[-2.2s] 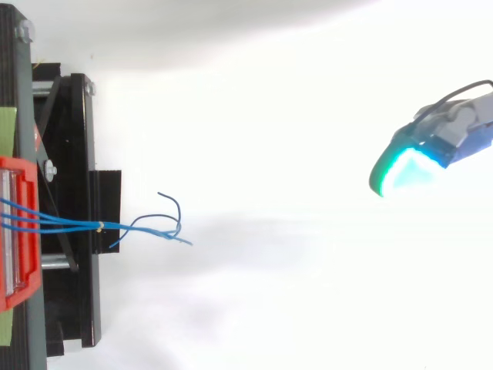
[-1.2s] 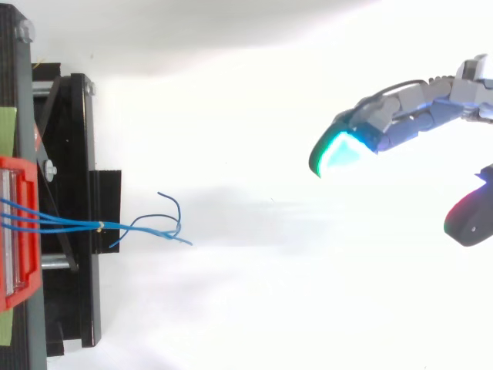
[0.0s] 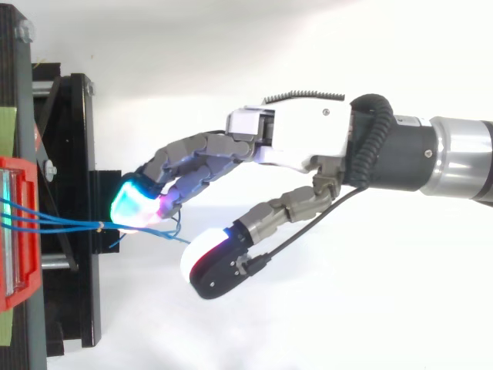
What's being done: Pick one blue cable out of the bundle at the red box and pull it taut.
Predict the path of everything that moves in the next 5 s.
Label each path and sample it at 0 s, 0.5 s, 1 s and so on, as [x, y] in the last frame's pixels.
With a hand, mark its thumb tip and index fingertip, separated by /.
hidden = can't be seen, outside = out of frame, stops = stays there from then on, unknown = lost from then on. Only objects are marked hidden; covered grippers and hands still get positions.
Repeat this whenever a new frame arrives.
robot hand: [189, 277]/[119, 224] [145, 277]/[77, 225] [134, 274]/[97, 244] [130, 268]/[94, 240] [125, 262]/[91, 237] [121, 257]/[89, 234] [116, 252]/[96, 240] [115, 262]/[95, 243] [119, 260]/[96, 239] [118, 259]/[92, 235] [120, 260]/[88, 230]

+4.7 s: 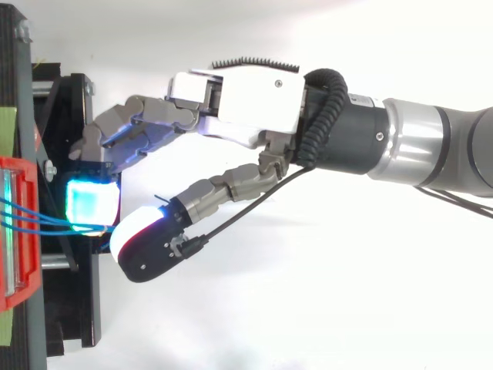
blue cable: [113, 229] [113, 229] [113, 229] [113, 231] [112, 238] [112, 241] [112, 241] [115, 240] [121, 238] [128, 233] [131, 231]
blue cable: [126, 230] [126, 230] [126, 230] [125, 232] [123, 239] [123, 243] [123, 242] [125, 242] [130, 239] [135, 233] [138, 231]
blue cable: [102, 230] [102, 230] [102, 230] [101, 232] [101, 239] [101, 242] [102, 241] [105, 241] [113, 238] [121, 235] [123, 234]
robot hand: [117, 258]/[90, 233] [122, 261]/[86, 228] [116, 264]/[82, 234] [105, 263]/[76, 244] [104, 273]/[72, 254] [106, 279]/[73, 260] [103, 278]/[78, 264] [108, 282]/[82, 265] [118, 285]/[92, 263] [120, 278]/[102, 260] [119, 278]/[102, 259]

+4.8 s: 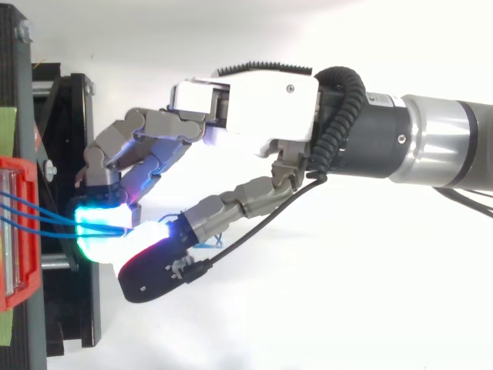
blue cable: [129, 231] [134, 231] [134, 229] [136, 232] [139, 235] [135, 235] [137, 233] [137, 228] [141, 218] [147, 206] [149, 198]
blue cable: [136, 231] [140, 231] [139, 229] [141, 232] [143, 235] [141, 235] [142, 233] [142, 228] [145, 217] [150, 204] [152, 197]
blue cable: [122, 234] [124, 234] [125, 233] [126, 235] [127, 238] [125, 237] [126, 235] [126, 231] [130, 222] [135, 210] [138, 202]
robot hand: [119, 277]/[101, 260] [119, 278]/[103, 258] [116, 273]/[104, 256] [110, 272]/[101, 259] [104, 272]/[97, 262] [107, 278]/[97, 260] [111, 284]/[98, 259] [110, 278]/[101, 256] [113, 266]/[107, 247] [120, 257]/[115, 237] [125, 255]/[118, 230]

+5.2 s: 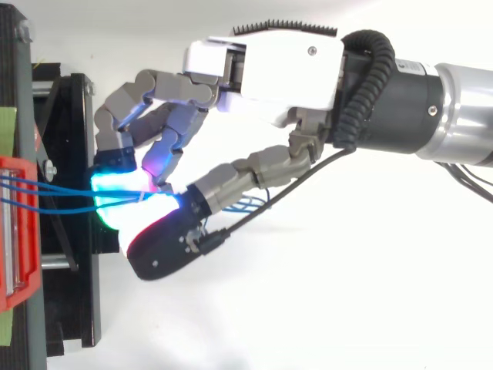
blue cable: [149, 195] [151, 177] [151, 171] [150, 170] [151, 169] [152, 168] [152, 168] [152, 169] [152, 173] [152, 177] [153, 180]
blue cable: [153, 194] [153, 177] [153, 170] [153, 169] [153, 168] [153, 168] [153, 168] [153, 170] [153, 174] [153, 177] [151, 179]
blue cable: [139, 199] [139, 182] [139, 175] [139, 177] [139, 175] [140, 174] [140, 176] [139, 179] [138, 184] [135, 197] [126, 217]
robot hand: [126, 254]/[119, 227] [113, 214]/[116, 209] [136, 235]/[119, 203] [113, 208]/[117, 203] [119, 218]/[119, 202] [125, 227]/[121, 202] [116, 212]/[122, 202] [108, 200]/[122, 202] [112, 208]/[120, 203] [124, 225]/[118, 206] [138, 241]/[120, 208]

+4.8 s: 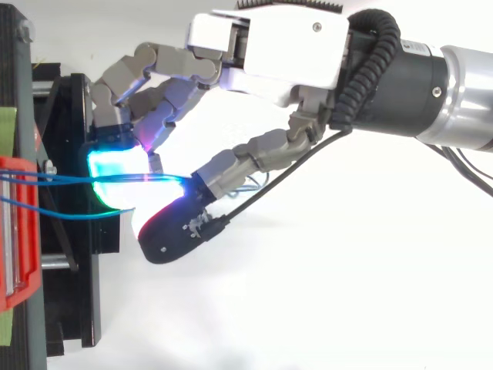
blue cable: [153, 177] [153, 185] [150, 184] [148, 183] [146, 183] [146, 187] [147, 187] [146, 177] [163, 151] [175, 137] [167, 155]
blue cable: [153, 177] [149, 183] [141, 194] [133, 206] [127, 215] [126, 219] [126, 214] [126, 205] [124, 175] [120, 168] [120, 189]
blue cable: [131, 210] [118, 228] [118, 226] [118, 223] [119, 221] [119, 220] [118, 220] [117, 219] [118, 216] [116, 219] [116, 222]
robot hand: [138, 238]/[119, 207] [139, 244]/[120, 210] [137, 241]/[121, 210] [136, 238]/[122, 210] [140, 240]/[121, 211] [133, 241]/[121, 213] [121, 221]/[125, 211] [122, 206]/[128, 201] [162, 168]/[176, 163] [188, 149]/[205, 142] [169, 176]/[180, 169]

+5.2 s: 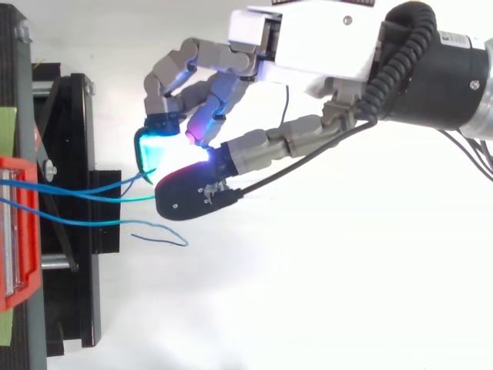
blue cable: [162, 166] [162, 184] [162, 200] [164, 210] [167, 220] [168, 229] [167, 234] stops
blue cable: [121, 200] [119, 214] [118, 225] [118, 226] stops
blue cable: [116, 222] [116, 225] [116, 229] [116, 234] [116, 240] [116, 245] stops
robot hand: [156, 194]/[164, 187] [155, 214]/[161, 204] [155, 232]/[161, 220] [165, 239]/[167, 229] [174, 246]/[173, 238] [181, 254]/[178, 246] [183, 260]/[180, 251] stops

